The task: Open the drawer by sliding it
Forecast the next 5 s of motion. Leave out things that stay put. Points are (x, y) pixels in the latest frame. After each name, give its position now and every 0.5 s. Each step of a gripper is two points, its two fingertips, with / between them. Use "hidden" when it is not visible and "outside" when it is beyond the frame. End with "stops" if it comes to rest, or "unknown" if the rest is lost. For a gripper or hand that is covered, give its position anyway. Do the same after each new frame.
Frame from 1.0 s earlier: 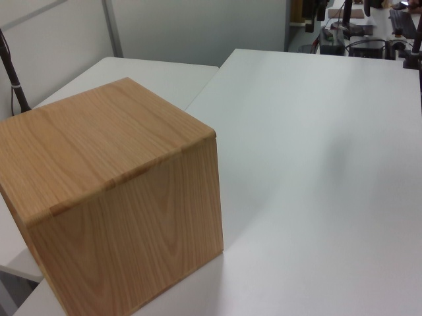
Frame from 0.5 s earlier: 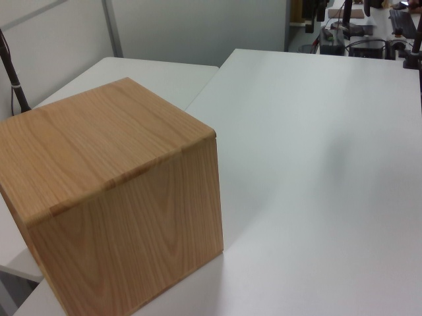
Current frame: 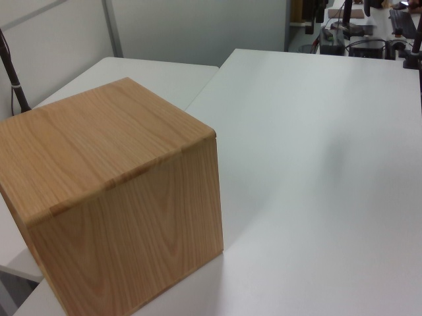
wooden drawer: hidden hidden hidden hidden hidden hidden hidden hidden (142, 151) (148, 148) (196, 125)
gripper: (320, 24)/(309, 35) (319, 26)/(308, 35) (320, 31)/(312, 39) (316, 42)/(311, 50) (276, 51)/(259, 50) (230, 89)/(208, 80) (208, 126)/(187, 121) (195, 128)/(175, 118) (184, 130)/(180, 128) (186, 126)/(182, 125) (228, 105)/(224, 104)

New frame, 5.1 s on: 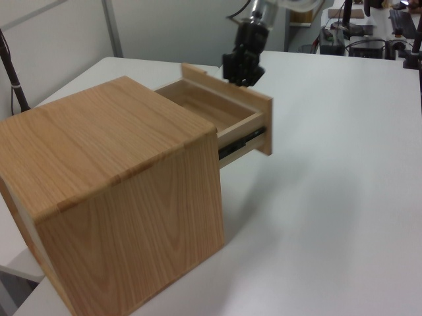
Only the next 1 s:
wooden drawer: (204, 120) (223, 112) (228, 111)
gripper: (236, 102)/(233, 101) (263, 89)/(260, 87) (298, 68)/(279, 66)

